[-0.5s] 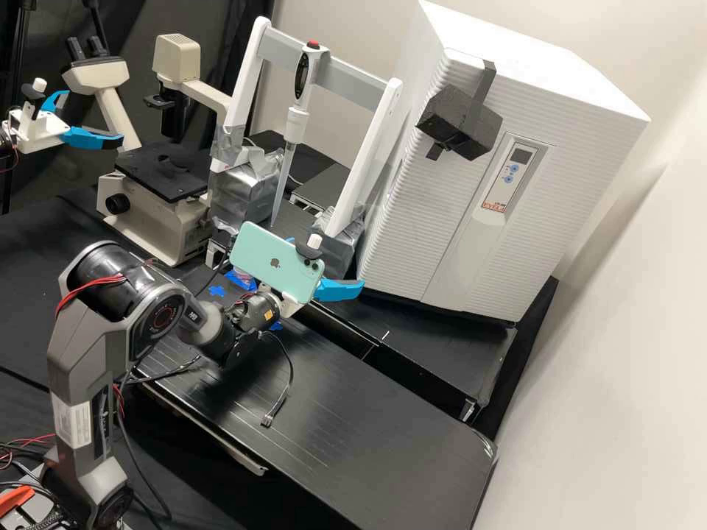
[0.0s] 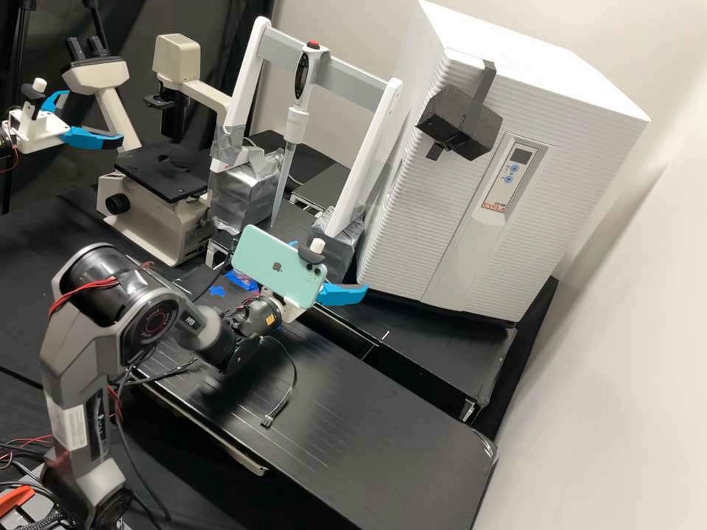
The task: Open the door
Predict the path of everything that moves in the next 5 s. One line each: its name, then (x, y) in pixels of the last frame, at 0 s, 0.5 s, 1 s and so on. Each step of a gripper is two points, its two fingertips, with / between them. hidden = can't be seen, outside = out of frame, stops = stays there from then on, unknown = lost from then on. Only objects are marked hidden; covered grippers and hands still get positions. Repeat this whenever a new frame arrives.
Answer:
right gripper with blue fingers: (308, 241)/(368, 287) (344, 208)/(408, 261) (380, 175)/(447, 236) (390, 168)/(457, 229) (396, 170)/(461, 230) (397, 170)/(458, 219) (394, 173)/(449, 208) (395, 175)/(440, 199) (397, 174)/(435, 195) (400, 176)/(434, 199) (408, 191)/(438, 211)

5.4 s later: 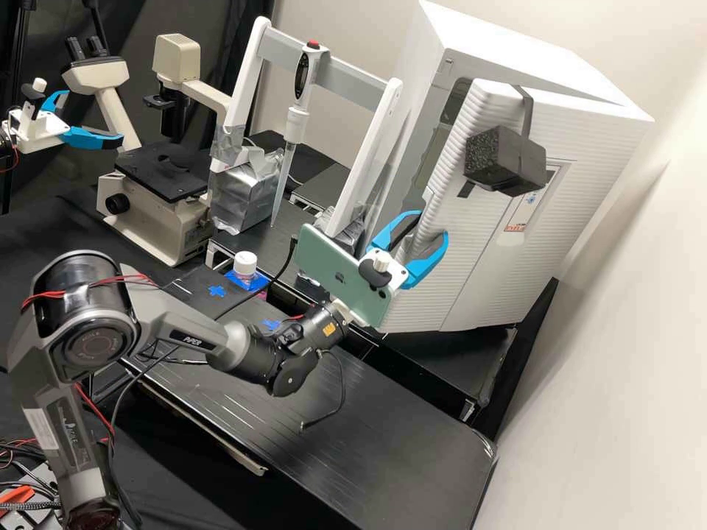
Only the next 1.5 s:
white incubator door: (507, 210) (525, 228) (543, 244) (548, 250)
right gripper with blue fingers: (422, 212)/(446, 231) (448, 255)/(467, 278) (440, 303)/(462, 337) (365, 278)/(400, 322)

